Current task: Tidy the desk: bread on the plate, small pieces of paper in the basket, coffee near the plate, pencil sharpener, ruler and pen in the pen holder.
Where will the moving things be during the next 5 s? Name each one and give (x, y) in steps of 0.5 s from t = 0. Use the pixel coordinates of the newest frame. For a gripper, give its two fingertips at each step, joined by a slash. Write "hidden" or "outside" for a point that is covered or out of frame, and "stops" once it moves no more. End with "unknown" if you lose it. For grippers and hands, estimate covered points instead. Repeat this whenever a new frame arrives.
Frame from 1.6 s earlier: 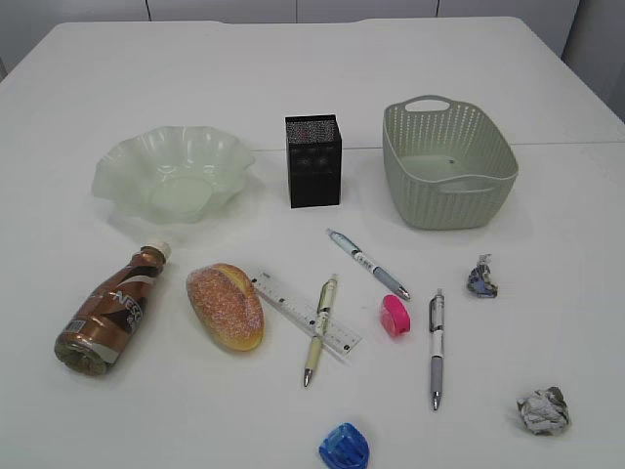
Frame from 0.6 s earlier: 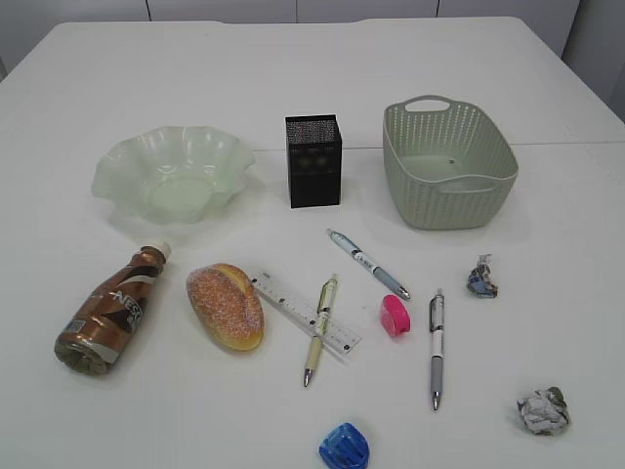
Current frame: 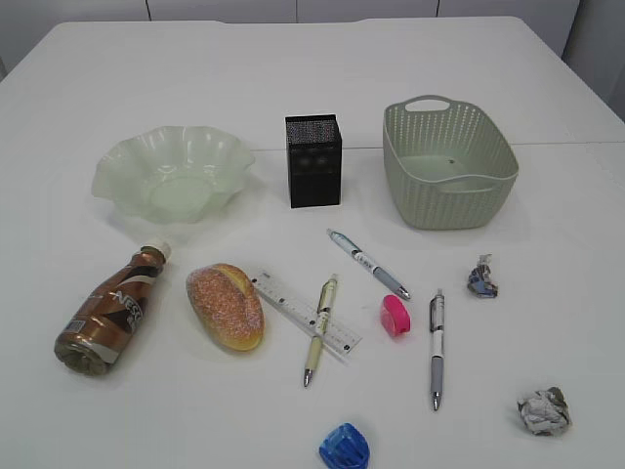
robot's left gripper: outside outside outside outside (2, 219)/(74, 204) (151, 260)/(214, 242) (181, 269)/(236, 253) (196, 269)/(250, 246) (190, 285)/(245, 260) (198, 292)/(251, 267) (203, 310)/(255, 285)

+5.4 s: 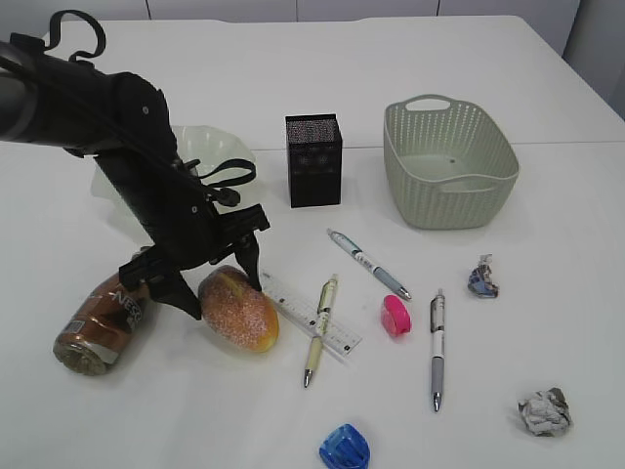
sugared bread roll: (238, 309) (240, 309) (223, 293) (208, 277) (223, 233) (186, 157) (82, 113) (119, 133) (138, 150) (158, 176) (159, 177)
robot's left gripper: (208, 310)/(256, 286) (219, 304)/(241, 294) (201, 314)/(215, 310) (198, 259)/(213, 257) (212, 221)/(227, 218) (172, 141)/(187, 139) (70, 98)/(86, 96) (117, 128)/(131, 126) (121, 139)/(152, 136) (116, 136)/(161, 132) (89, 68)/(137, 63)

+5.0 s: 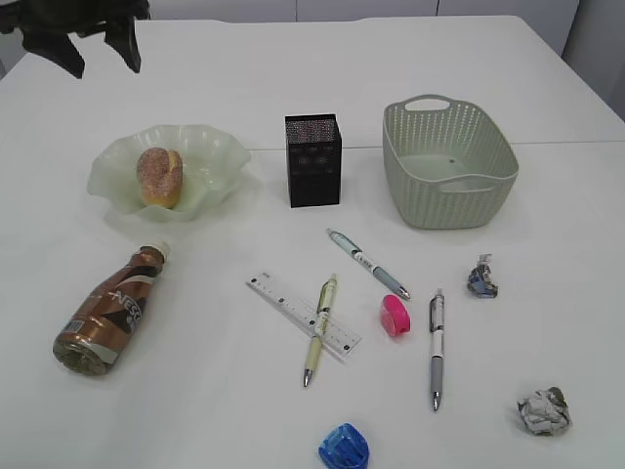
robot's left gripper: (89, 68)/(137, 63) outside outside outside stops
robot's right gripper: outside outside outside outside outside (589, 401)/outside (579, 399)/outside (557, 394)/(612, 383) (549, 408)/(603, 398) (533, 416)/(587, 408) (527, 412)/(580, 406)

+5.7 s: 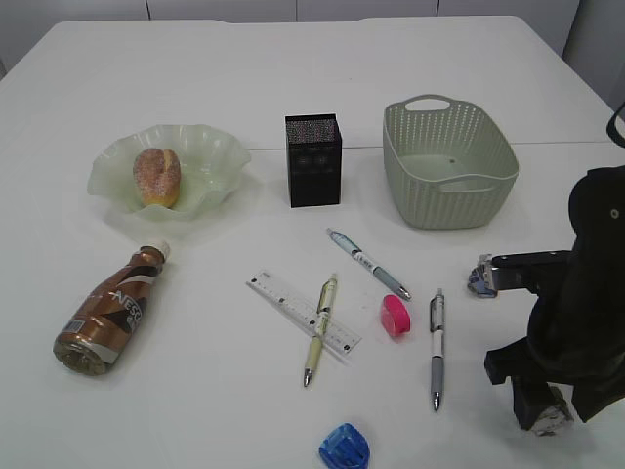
grey crumpled paper ball: (546, 411) (548, 412) (551, 407) (552, 393) (545, 228) (517, 109) (457, 111) (452, 127) (426, 182) stops
robot's right gripper: (527, 425)/(580, 416) (528, 424)/(577, 417) (548, 418)/(552, 417) (557, 399)/(558, 398) (560, 248)/(562, 248) (519, 90)/(520, 90) (453, 109)/(455, 109) (453, 108)/(466, 107) (447, 90)/(492, 88) (477, 40)/(524, 38) (528, 135)/(580, 130)

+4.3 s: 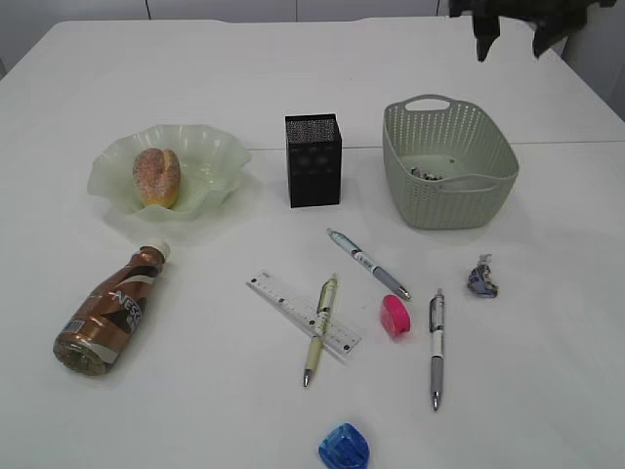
small bluish crumpled paper: (482, 278) (482, 278) (482, 278) (482, 278) (482, 278) (482, 278) (482, 278) (483, 278) (497, 267) (502, 230) (487, 127)
robot's right gripper: (486, 50)/(536, 46) (492, 70)/(541, 68) (520, 200)/(569, 194) (478, 241)/(520, 236) (463, 266)/(500, 263) (461, 267)/(497, 263) (465, 266)/(500, 261) (465, 278)/(500, 273) (483, 283)/(484, 283) (509, 239)/(510, 239) (504, 116)/(505, 116)

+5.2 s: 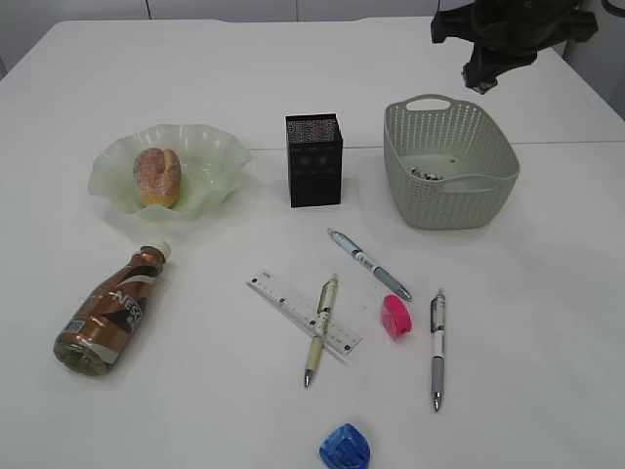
small bluish crumpled paper: (479, 78) (468, 133) (456, 188) stops
robot's left gripper: outside outside outside outside outside (15, 182)/(71, 182) (85, 262)/(132, 270) (108, 276)/(152, 283) (111, 296)/(154, 304) (119, 302)/(144, 307) (116, 278)/(142, 281)
robot's right gripper: (474, 76)/(475, 76) (450, 129)/(452, 129) (432, 129)/(467, 126) (454, 46)/(495, 45) outside outside outside outside outside outside outside

